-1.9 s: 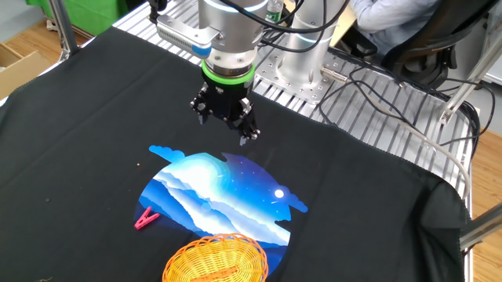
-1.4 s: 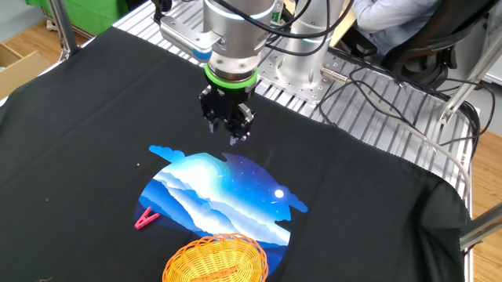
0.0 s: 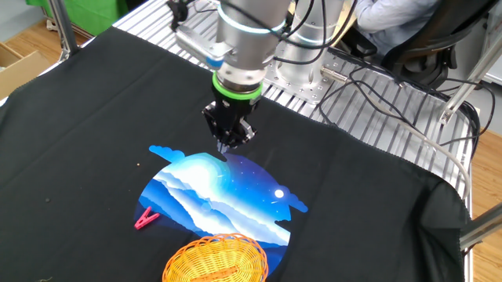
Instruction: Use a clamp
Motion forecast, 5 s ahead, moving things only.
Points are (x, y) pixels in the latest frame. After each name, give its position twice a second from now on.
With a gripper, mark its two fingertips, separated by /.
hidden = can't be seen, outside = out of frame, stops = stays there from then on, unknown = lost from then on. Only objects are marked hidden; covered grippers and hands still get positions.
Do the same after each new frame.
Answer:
gripper: (223, 151)/(223, 151) (215, 164)/(215, 164) (206, 174)/(206, 174) (198, 181)/(198, 181) (189, 189)/(189, 189) (180, 195)/(174, 190) stops

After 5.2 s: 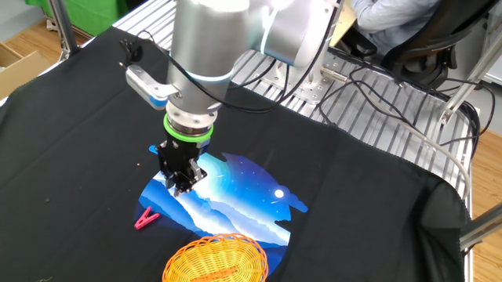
gripper: (177, 195)/(172, 190) (177, 197)/(171, 191) (169, 196)/(164, 191) (166, 206)/(160, 201) (165, 207)/(159, 201) (163, 213)/(153, 202) (161, 216)/(150, 205) (159, 219)/(148, 208) (158, 220)/(147, 209) (158, 219)/(147, 208) (155, 216)/(149, 211)

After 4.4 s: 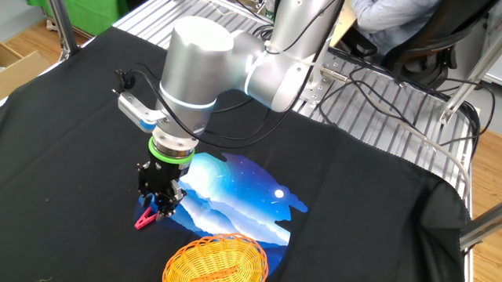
pink clothespin clamp: (146, 219) (145, 219) (144, 219) (144, 219) (145, 214) (150, 213) (156, 212) (169, 213) (185, 214) (198, 215) (208, 216)
gripper: (158, 219)/(147, 208) (155, 217)/(149, 211) (154, 216)/(150, 212) (155, 214)/(150, 210) (154, 211)/(151, 208) (157, 209)/(153, 206) (164, 206)/(161, 202) (176, 206)/(172, 202) (192, 207)/(189, 203) (208, 207)/(204, 204) (219, 207)/(215, 203)

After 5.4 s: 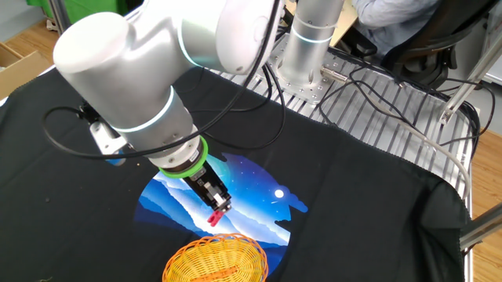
pink clothespin clamp: (217, 216) (220, 219) (223, 222) (223, 226) (224, 226) (224, 227) stops
gripper: (227, 209)/(224, 205) (233, 210)/(230, 206) (233, 214)/(231, 210) (233, 217)/(231, 213) stops

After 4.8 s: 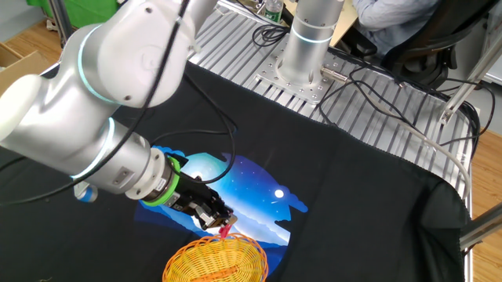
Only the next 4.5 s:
gripper: (235, 220)/(233, 216) (234, 222)/(232, 218) (233, 224)/(231, 220) (233, 225)/(230, 221) (233, 226)/(230, 222) (234, 227)/(230, 221) (236, 229)/(229, 216) (237, 221)/(229, 207) (226, 206)/(217, 196) (201, 192)/(195, 187)

